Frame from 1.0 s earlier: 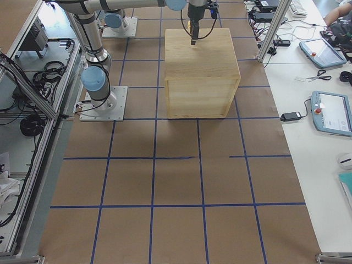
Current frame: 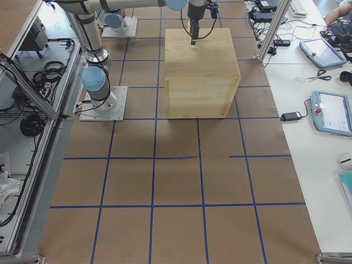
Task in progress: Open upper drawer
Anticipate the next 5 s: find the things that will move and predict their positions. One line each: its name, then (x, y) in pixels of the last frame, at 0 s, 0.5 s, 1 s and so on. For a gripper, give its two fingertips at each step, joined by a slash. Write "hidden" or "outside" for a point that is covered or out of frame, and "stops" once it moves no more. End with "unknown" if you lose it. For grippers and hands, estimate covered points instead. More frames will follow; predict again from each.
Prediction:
right gripper: outside outside outside outside (207, 24)/(206, 28) (205, 27)/(204, 31) (203, 29)/(202, 33) (200, 30)/(200, 34) (199, 30)/(199, 34) (197, 30)/(197, 34) (197, 27)/(197, 31)

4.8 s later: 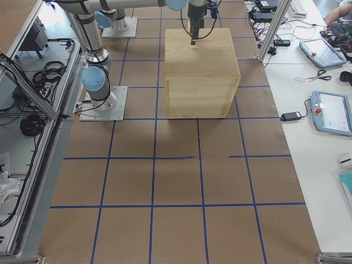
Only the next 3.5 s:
right gripper: (197, 30)/(197, 34) (196, 23)/(196, 27) (196, 17)/(196, 20) (196, 13)/(196, 17) (195, 11)/(195, 14) (195, 8)/(195, 12) (195, 7)/(195, 10) (195, 5)/(195, 8)

